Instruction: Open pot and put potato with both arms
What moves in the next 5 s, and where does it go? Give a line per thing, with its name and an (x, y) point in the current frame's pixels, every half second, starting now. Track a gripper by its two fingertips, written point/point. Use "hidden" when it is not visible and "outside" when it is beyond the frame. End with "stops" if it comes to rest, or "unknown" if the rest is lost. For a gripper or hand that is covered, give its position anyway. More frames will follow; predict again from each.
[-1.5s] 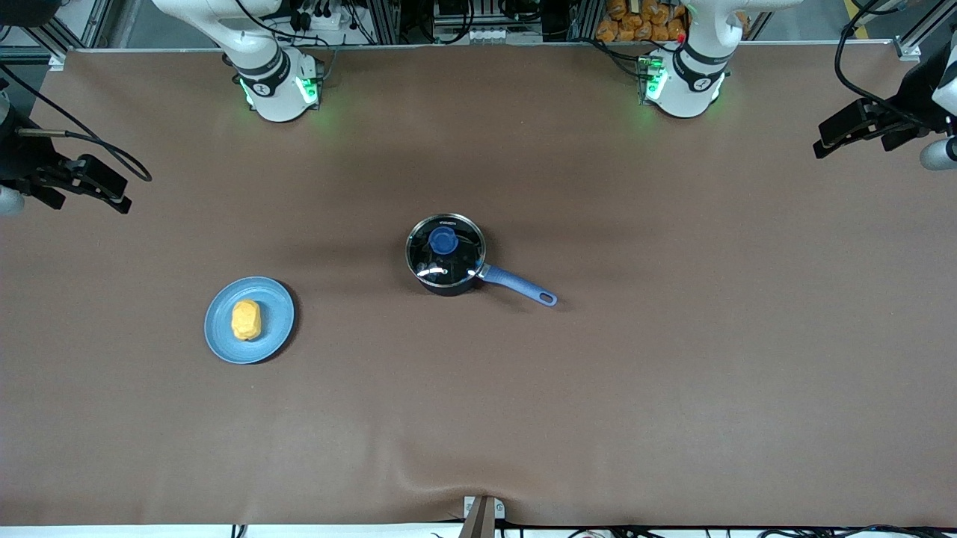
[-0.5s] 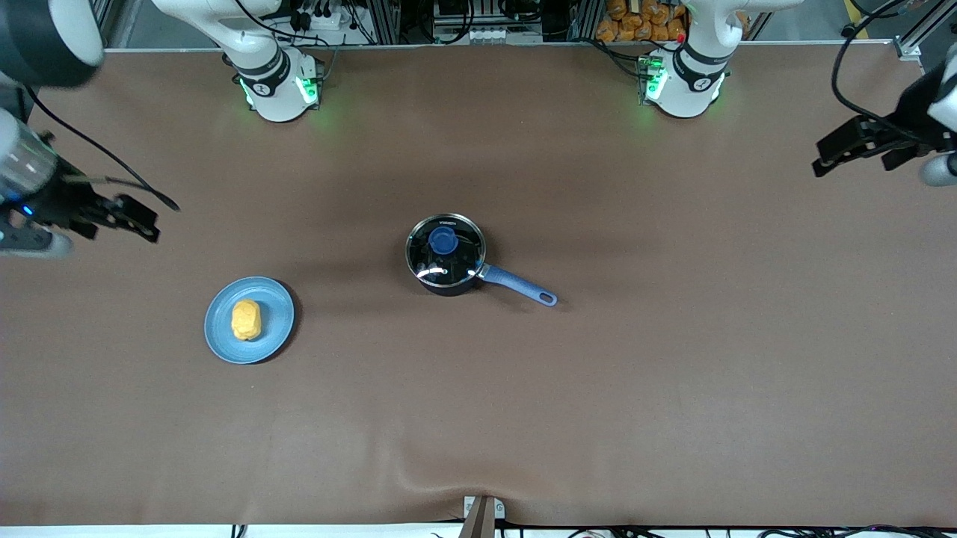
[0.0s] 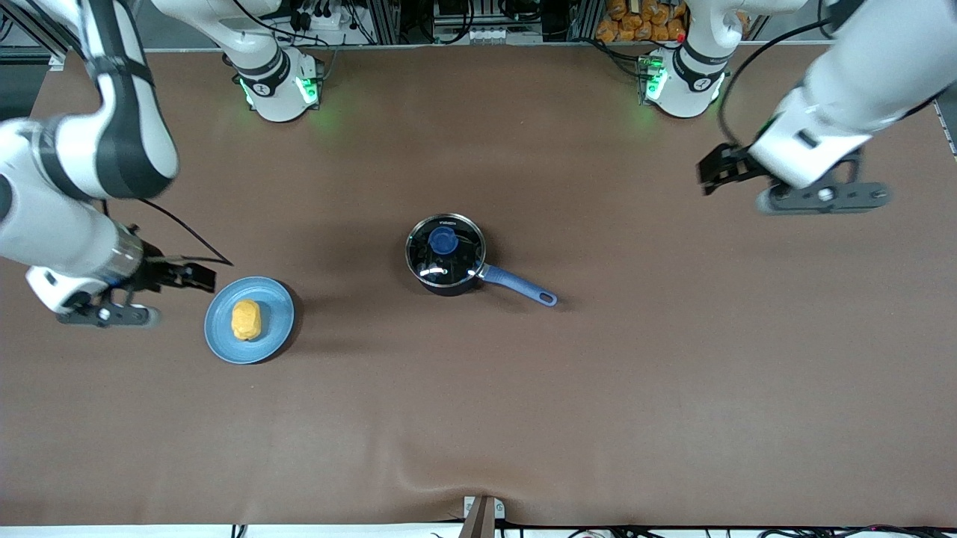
yellow potato: (247, 320) (247, 320) (247, 320) (247, 320) (248, 320) (247, 323) (271, 316) (324, 307) (339, 306) stops
robot's left gripper: (709, 190)/(771, 188) (598, 226)/(654, 219) (523, 208)/(573, 193) (447, 220)/(490, 202) (436, 237)/(477, 220) (425, 240)/(464, 224) (426, 242)/(464, 227) (427, 250)/(465, 235) (424, 255)/(462, 239) (430, 253)/(455, 243) (439, 268)/(464, 258)
robot's right gripper: (160, 286)/(210, 287) (201, 330)/(245, 322) (220, 331)/(260, 324) (228, 327)/(267, 320) (236, 325)/(262, 321) (235, 329)/(259, 325) (259, 319)/(284, 317) (311, 310)/(337, 310) (329, 309)/(355, 308) stops

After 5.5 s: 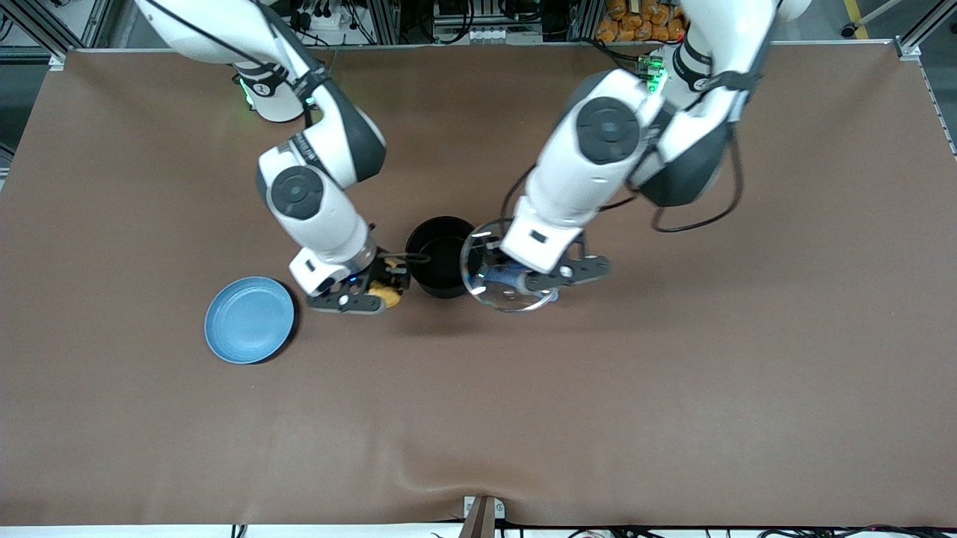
yellow potato: (384, 288) (427, 267) (441, 265) (448, 266) stops
glass lid with blue knob: (508, 266) (608, 262) (684, 270) (702, 280) (708, 281) (711, 280) (699, 285) stops
robot's left gripper: (497, 267)/(528, 260) (599, 263)/(631, 258) (684, 270)/(714, 269) (696, 281)/(723, 281) (700, 279)/(725, 281) (704, 277)/(729, 280) (691, 282)/(715, 285) (687, 284)/(711, 287) (686, 289)/(724, 294) (700, 281)/(741, 287) (674, 268)/(719, 269)
robot's right gripper: (372, 290)/(399, 291) (413, 261)/(440, 261) (425, 264)/(450, 264) (435, 267)/(458, 268) (437, 265)/(461, 267) (431, 267)/(465, 269) (425, 260)/(460, 263) (386, 260)/(428, 267) (283, 289)/(330, 295) (181, 281)/(232, 282) (136, 227)/(190, 231)

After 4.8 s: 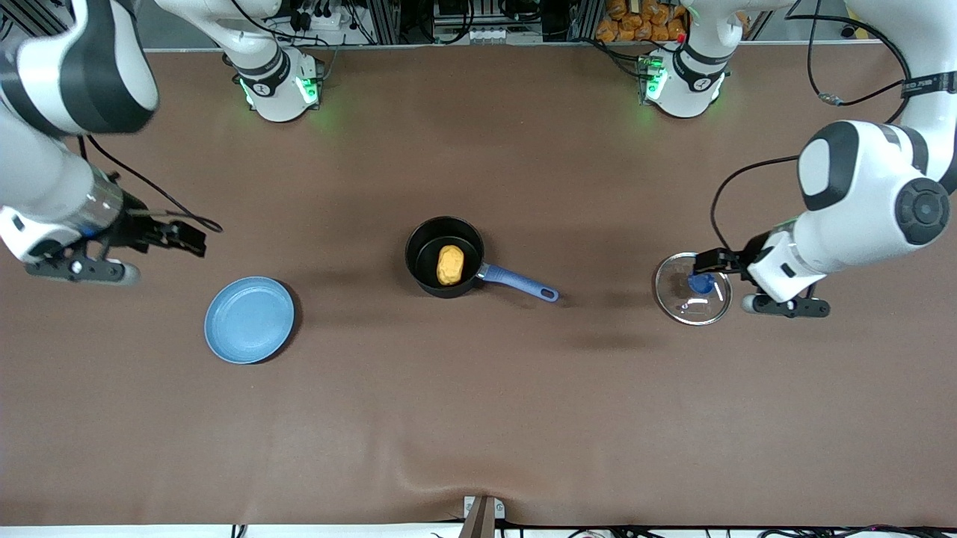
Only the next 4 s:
robot's left gripper: (697, 272)/(741, 276) (652, 268)/(698, 266) (628, 269)/(675, 265) (643, 243)/(694, 239) (600, 230)/(652, 224) (610, 228)/(666, 221) (688, 189)/(751, 184) (776, 167)/(842, 164) (802, 149)/(867, 147)
robot's right gripper: (151, 250)/(203, 254) (122, 204)/(178, 209) (117, 195)/(173, 200) (100, 187)/(158, 193) stops

